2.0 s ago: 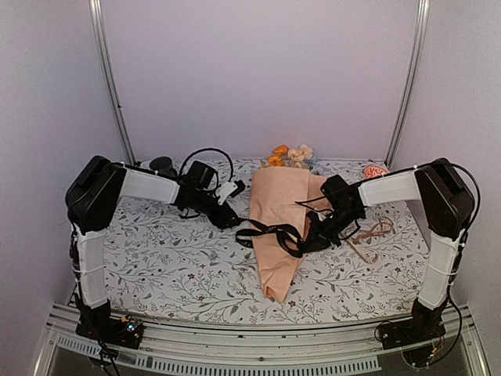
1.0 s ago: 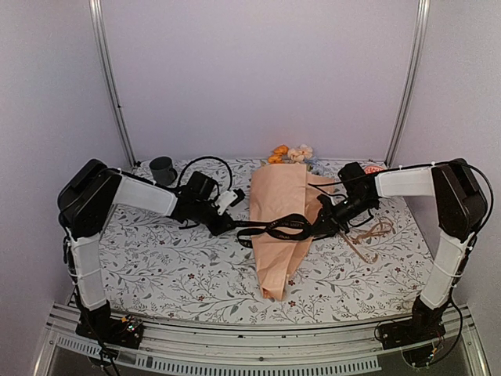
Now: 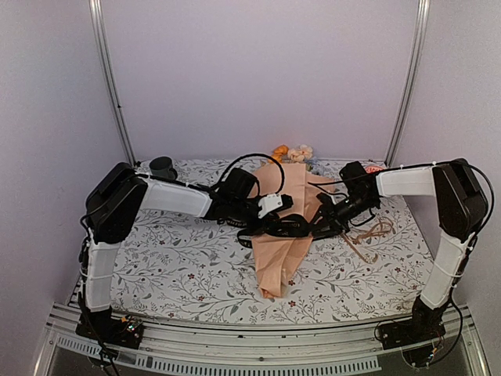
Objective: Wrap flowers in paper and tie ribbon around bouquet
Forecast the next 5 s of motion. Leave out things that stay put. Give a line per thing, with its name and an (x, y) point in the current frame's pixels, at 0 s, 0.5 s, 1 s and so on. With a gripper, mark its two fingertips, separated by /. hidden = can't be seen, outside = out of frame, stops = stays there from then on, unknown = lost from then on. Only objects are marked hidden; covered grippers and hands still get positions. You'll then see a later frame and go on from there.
black printed ribbon: (278, 230) (285, 231) stops
robot's left gripper: (278, 219)/(280, 229) (279, 229)/(279, 229) (278, 225)/(278, 225) (273, 198)/(273, 198) (269, 202)/(271, 208) (251, 208)/(258, 222) (260, 230)/(262, 240) (258, 237)/(260, 245) (256, 235)/(256, 235) (264, 227)/(267, 237) (252, 234)/(257, 244)
robot's right gripper: (308, 228)/(313, 234) (312, 196)/(318, 203) (288, 197)/(293, 202) (289, 204)/(295, 209) stops

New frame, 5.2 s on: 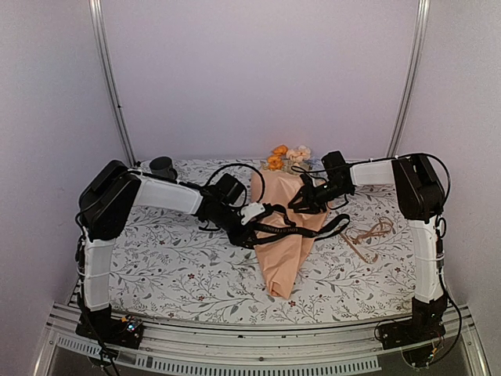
black printed ribbon: (288, 229) (288, 229) (288, 229) (289, 229) (290, 230) (291, 231) (300, 241) (308, 250) (305, 251) stops
robot's left gripper: (254, 237)/(257, 244) (255, 238)/(256, 242) (256, 240)/(256, 240) (257, 238)/(261, 246) (263, 243)/(263, 244) (264, 239)/(264, 239) (324, 251)/(324, 251) (337, 275)/(337, 278) (275, 216)/(280, 230) (229, 222)/(239, 242) (249, 222)/(251, 242)

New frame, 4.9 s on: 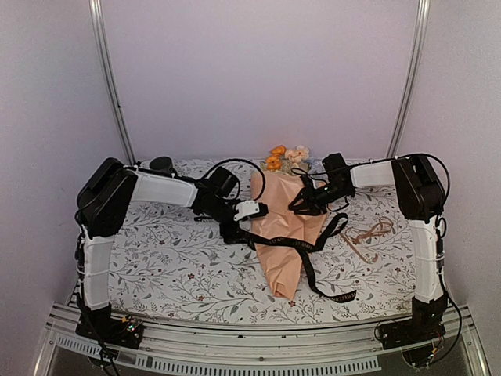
black printed ribbon: (303, 249) (302, 248) (302, 246) (306, 246) (310, 246) (310, 246) (311, 244) (313, 237) (313, 230) (303, 224) (298, 222)
robot's left gripper: (245, 221)/(248, 243) (251, 233)/(251, 233) (242, 232)/(242, 232) (273, 217)/(273, 217) (273, 232)/(273, 232) (272, 232)/(272, 232) (272, 232)/(272, 232) (269, 232)/(269, 232) (257, 223)/(257, 223) (236, 220)/(236, 220) (226, 217)/(226, 217)
robot's right gripper: (290, 209)/(295, 213) (290, 209)/(295, 213) (290, 209)/(296, 213) (290, 208)/(295, 213) (291, 201)/(296, 206) (310, 223)/(320, 226) (303, 289)/(319, 285) (320, 278)/(320, 278) (352, 240)/(353, 240) (363, 228)/(364, 228) (361, 219)/(361, 220)

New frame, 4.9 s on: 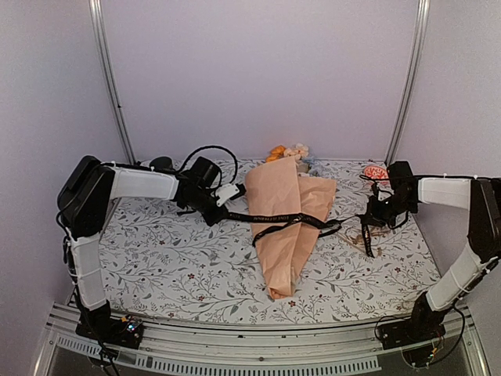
black printed ribbon: (298, 222) (295, 222) (286, 222) (277, 222) (273, 226) (268, 231) (268, 232) (266, 225) (280, 227) (297, 245) (306, 254)
robot's left gripper: (226, 217)/(226, 217) (229, 211)/(229, 211) (134, 213)/(134, 213) (119, 208)/(119, 208) (107, 222)/(107, 222) (99, 225)/(99, 225) (100, 224)/(100, 224) (161, 159)/(161, 159) (224, 160)/(224, 160) (292, 287)/(292, 287) (279, 286)/(279, 286)
robot's right gripper: (362, 221)/(363, 221) (349, 195)/(349, 195) (422, 228)/(423, 229) (423, 226)/(423, 227) (427, 227)/(427, 228) (427, 229)/(428, 230) (427, 228)/(427, 229) (375, 180)/(375, 180) (343, 155)/(343, 155) (347, 230)/(347, 230) (360, 242)/(360, 242)

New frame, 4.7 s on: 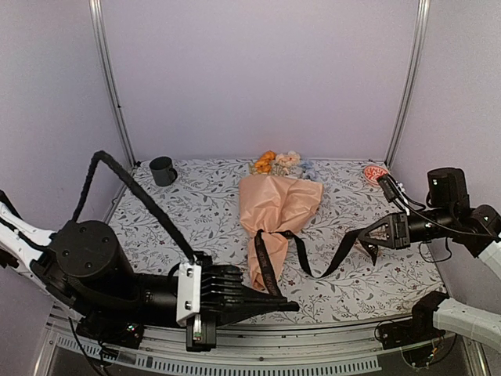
peach paper-wrapped flower bouquet: (277, 208) (278, 211) (278, 215) (277, 219) (276, 222) stops
black printed ribbon: (301, 254) (311, 255) (298, 251) (278, 245) (259, 239) (258, 232) (257, 224) stops
robot's left gripper: (288, 302)/(288, 302) (281, 307)/(281, 307) (266, 318)/(266, 318) (174, 171)/(174, 171) (178, 129)/(178, 129) (204, 87)/(204, 87) (200, 73)/(200, 73) (199, 75)/(199, 75) (199, 73)/(199, 73) stops
robot's right gripper: (358, 236)/(358, 236) (379, 217)/(379, 216) (416, 245)/(415, 244) (348, 226)/(361, 227) (275, 206)/(288, 193) (237, 198)/(248, 188) (222, 212)/(235, 206) (214, 225)/(226, 215) (220, 218)/(228, 209) (212, 219)/(228, 210) (215, 211)/(220, 209)

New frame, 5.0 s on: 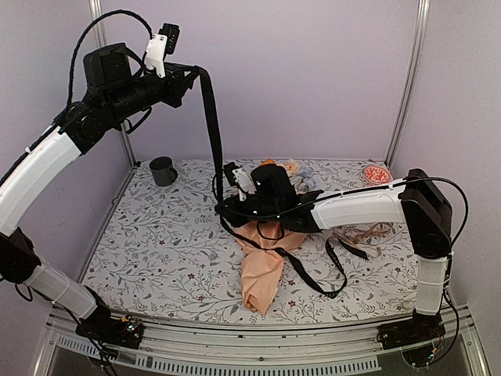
black printed ribbon: (257, 224) (274, 241) (287, 255) (287, 258) (287, 258) (287, 258) (285, 260) (285, 263) (289, 266) stops
robot's left gripper: (198, 71)/(198, 71) (205, 166)/(205, 166) (223, 291)/(225, 295) (223, 245)/(234, 272) (249, 211)/(255, 234) (257, 219)/(258, 223) (252, 228)/(252, 228) (253, 237)/(253, 237) (267, 256)/(267, 256) (271, 251)/(271, 251) (268, 251)/(268, 251)
robot's right gripper: (216, 209)/(219, 208) (241, 195)/(242, 195) (246, 196)/(246, 196) (247, 210)/(247, 210) (247, 214)/(247, 214) (247, 215)/(247, 215) (253, 215)/(258, 208) (309, 216)/(327, 214) (338, 239)/(359, 241) (338, 256)/(358, 257) (334, 256)/(348, 257)

